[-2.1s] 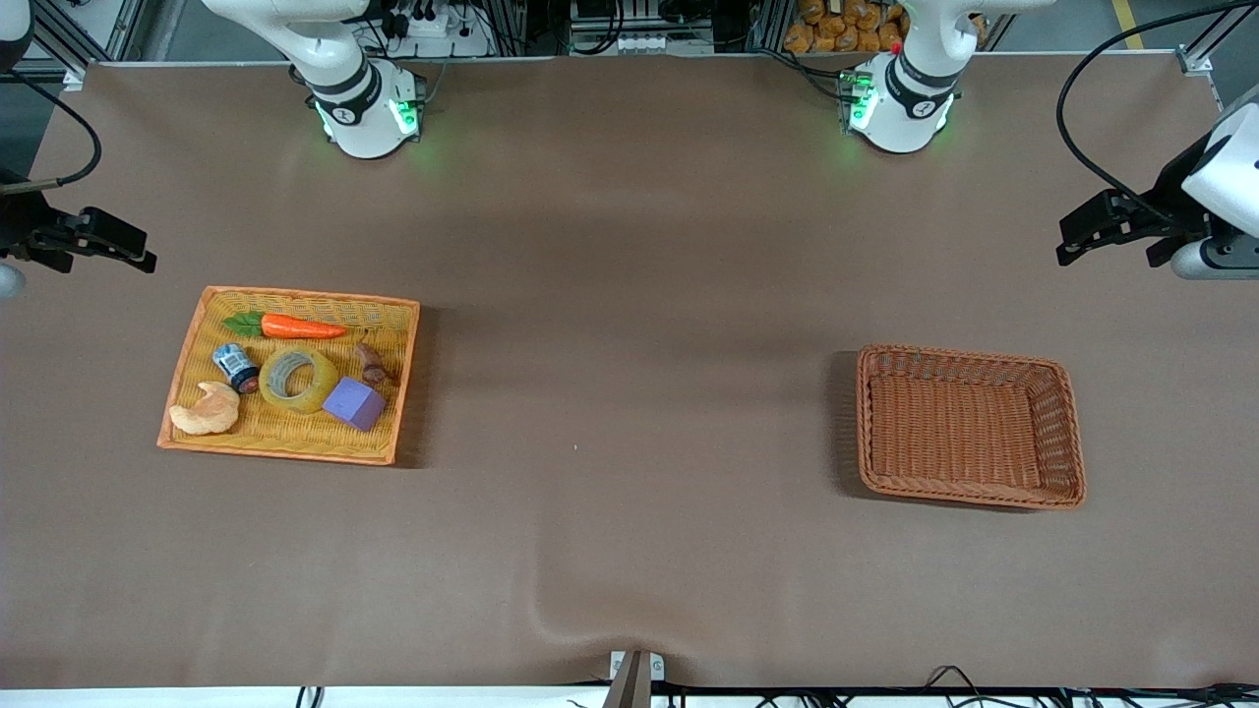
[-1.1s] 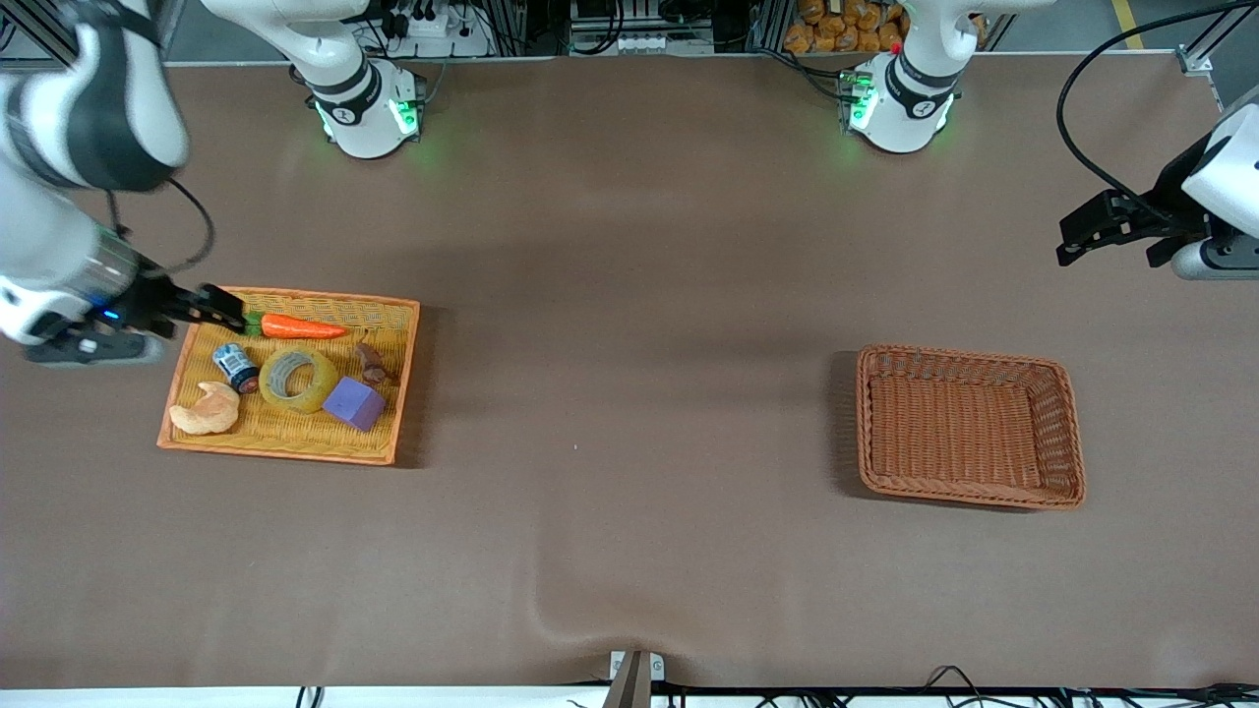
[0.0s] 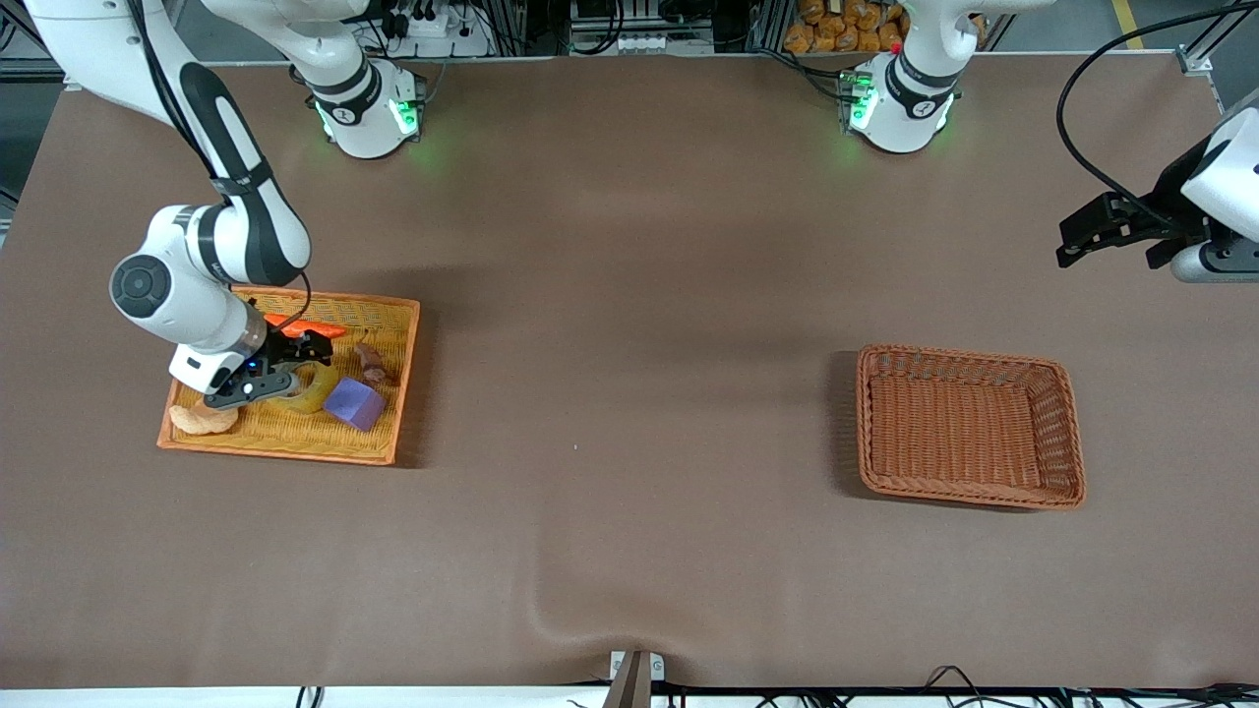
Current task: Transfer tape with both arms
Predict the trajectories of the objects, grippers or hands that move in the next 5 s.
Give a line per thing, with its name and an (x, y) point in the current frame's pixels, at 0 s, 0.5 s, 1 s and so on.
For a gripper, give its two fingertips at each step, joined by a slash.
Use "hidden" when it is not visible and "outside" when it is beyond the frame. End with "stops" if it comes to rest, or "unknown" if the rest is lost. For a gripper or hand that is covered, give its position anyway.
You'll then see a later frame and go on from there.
yellow tape roll: (299, 380) (299, 380) (299, 380) (299, 373) (321, 365) (519, 338) (629, 336) (674, 331) hidden (679, 330) (679, 330)
robot's left gripper: (1063, 262)/(1145, 261) (1063, 262)/(1145, 261) (1063, 262)/(1145, 261) (1064, 262)/(1145, 262) (1064, 262)/(1146, 262) (1060, 266)/(1142, 266) (1060, 270)/(1141, 269) (1060, 270)/(1141, 269) (1048, 278)/(1126, 278) (1038, 282)/(1115, 282) (960, 316)/(1033, 318)
robot's right gripper: (273, 374)/(324, 360) (296, 371)/(323, 363) (308, 368)/(319, 365) (295, 364)/(307, 360) (335, 337)/(350, 331) (549, 319)/(563, 316) (654, 321)/(667, 320) (698, 324)/(710, 323) (694, 330)/(721, 329) (599, 332)/(659, 337) (459, 360)/(523, 370)

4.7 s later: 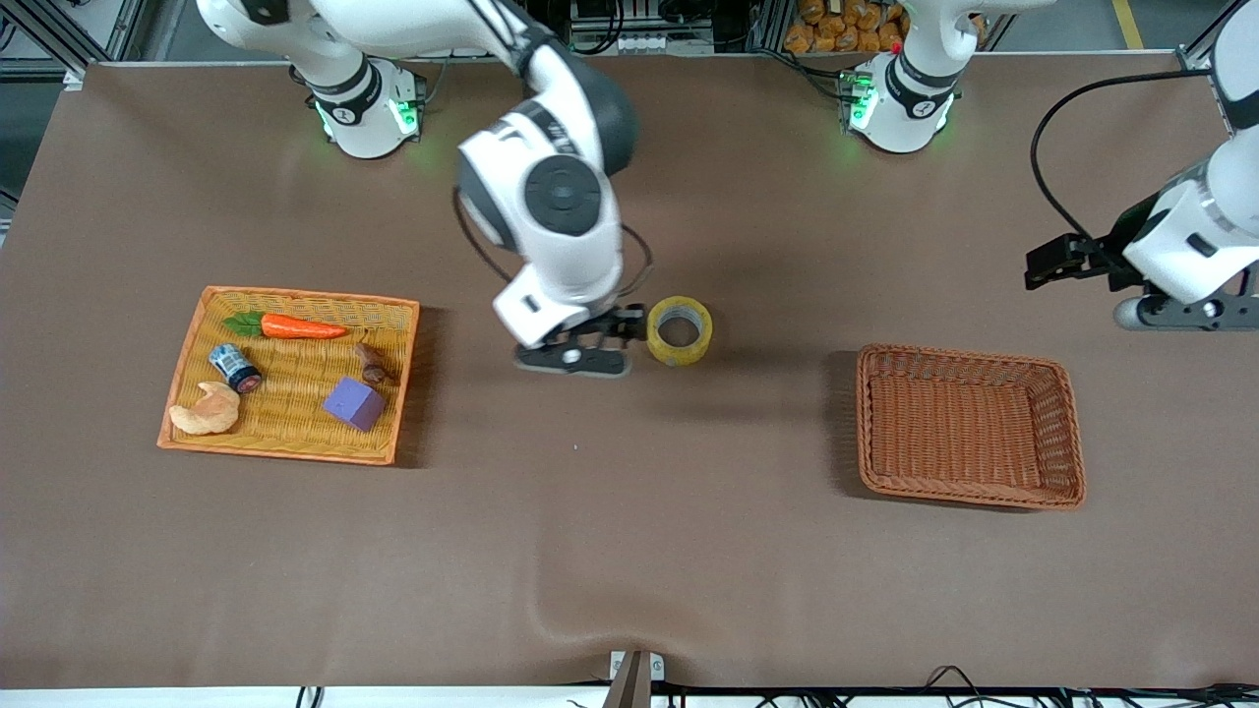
robot's left gripper: (1029, 284)/(1105, 284) (918, 342)/(989, 342) (786, 360)/(849, 359) (699, 340)/(755, 337) (698, 321)/(750, 320) (684, 302)/(736, 303) (689, 302)/(740, 302) (684, 304)/(734, 305) (680, 310)/(730, 311) (683, 321)/(722, 322) (699, 332)/(712, 332)
robot's right gripper: (554, 336)/(618, 343) (404, 355)/(469, 367) (219, 330)/(289, 333) (110, 295)/(182, 295) (80, 272)/(155, 269) (50, 269)/(132, 269) (42, 269)/(123, 270) (54, 279)/(131, 279) (62, 325)/(138, 326) (89, 350)/(165, 348) (54, 327)/(131, 327)

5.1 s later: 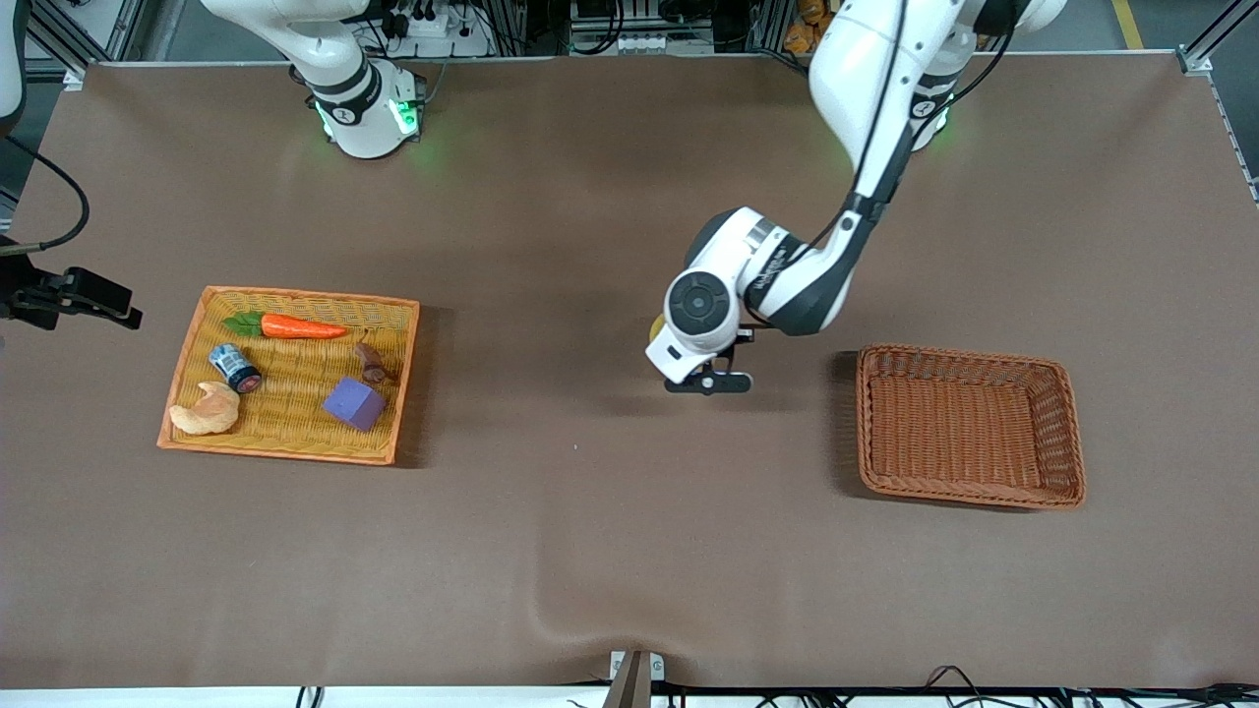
yellow tape roll: (685, 336) (800, 405) (942, 432) (963, 414) (956, 407) stops
robot's left gripper: (706, 339)/(718, 339) (825, 398)/(838, 393) (969, 421)/(981, 416) (985, 408)/(998, 406) (981, 404)/(994, 402) (965, 407)/(1007, 403) (965, 417)/(1030, 416) (988, 362)/(1063, 356) (1043, 259)/(1128, 261) (1042, 231)/(1129, 234) (1044, 228)/(1132, 232)
robot's right gripper: (58, 322)/(135, 321) (48, 320)/(126, 319) (40, 319)/(120, 319) (32, 327)/(112, 327) (29, 324)/(110, 317) (34, 316)/(111, 322) (39, 309)/(115, 316) (48, 303)/(121, 313) stops

